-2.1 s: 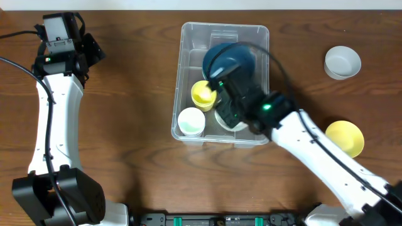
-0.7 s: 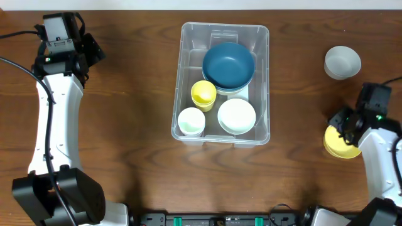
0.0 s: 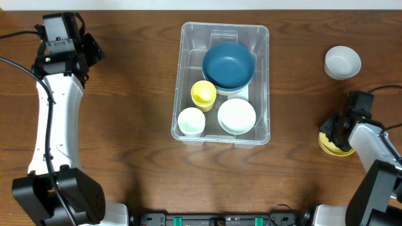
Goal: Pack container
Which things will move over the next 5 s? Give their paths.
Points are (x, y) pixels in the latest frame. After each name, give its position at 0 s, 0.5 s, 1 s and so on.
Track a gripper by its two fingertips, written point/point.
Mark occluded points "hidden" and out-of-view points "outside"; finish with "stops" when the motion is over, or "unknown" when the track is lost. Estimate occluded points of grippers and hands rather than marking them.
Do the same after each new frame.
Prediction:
yellow bowl: (336, 138) (332, 133) (329, 126) (326, 121) (326, 121) (326, 121) (326, 121) (325, 120) (323, 108) (289, 72) (254, 82)
robot's right gripper: (327, 128)/(340, 140) (322, 119)/(335, 129) (311, 105)/(325, 113) (331, 106)/(346, 115) (353, 117)/(368, 131) (349, 123)/(362, 136) (342, 125)/(354, 135) (339, 130)/(340, 131) (335, 123)/(335, 123) (309, 64)/(309, 64) (254, 80)/(254, 80)

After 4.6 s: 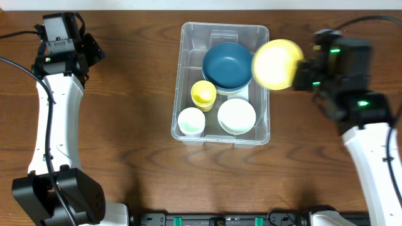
yellow bowl: (278, 64) (248, 87) (235, 99) (236, 110) (237, 116) stops
light grey bowl: hidden (342, 63) (342, 63) (342, 63) (342, 63) (342, 63) (342, 63) (342, 67) (341, 77) hidden hidden
robot's right gripper: (291, 64)/(291, 64) (254, 86)/(254, 86) (254, 94)/(254, 94) (244, 99)/(262, 94) (252, 87)/(276, 83) (340, 63)/(370, 71) (331, 64)/(362, 60) (318, 81)/(339, 76) (327, 82)/(327, 82) (307, 57)/(307, 57) (243, 81)/(243, 81)

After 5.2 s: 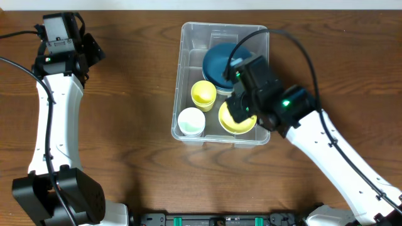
robot's right gripper: (234, 99)/(234, 99) (228, 113)/(229, 112) (225, 110)/(245, 100) (258, 75)/(292, 71) (301, 57)/(341, 62) (300, 59)/(339, 63) (300, 59)/(339, 63) (303, 50)/(344, 53) (325, 60)/(375, 61) (311, 107)/(355, 107) (309, 117)/(353, 117)

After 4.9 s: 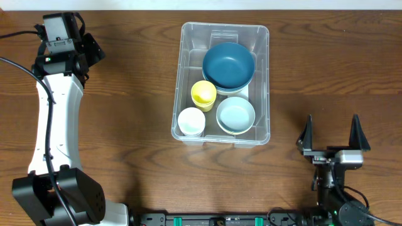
robot's left gripper: (58, 66)/(88, 49) (58, 66)/(88, 49) (58, 66)/(88, 49) (58, 66)/(88, 49) (58, 66)/(88, 49) (58, 66)/(88, 49) (58, 66)/(88, 49) (27, 78)/(64, 54) (15, 189)/(58, 158) (38, 225)/(75, 196) (55, 186)/(85, 161)
robot's right gripper: (310, 116)/(353, 116) (299, 119)/(339, 118) (291, 125)/(328, 122) (289, 127)/(325, 123) stops

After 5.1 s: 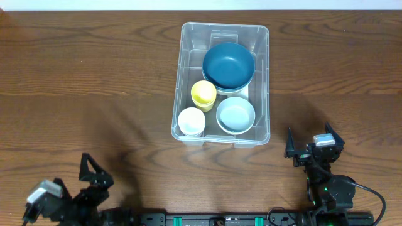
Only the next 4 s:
robot's left gripper: (57, 177)/(85, 153) (75, 139)/(100, 122) (92, 129)/(116, 117) (98, 129)/(127, 120) (100, 129)/(133, 123) stops

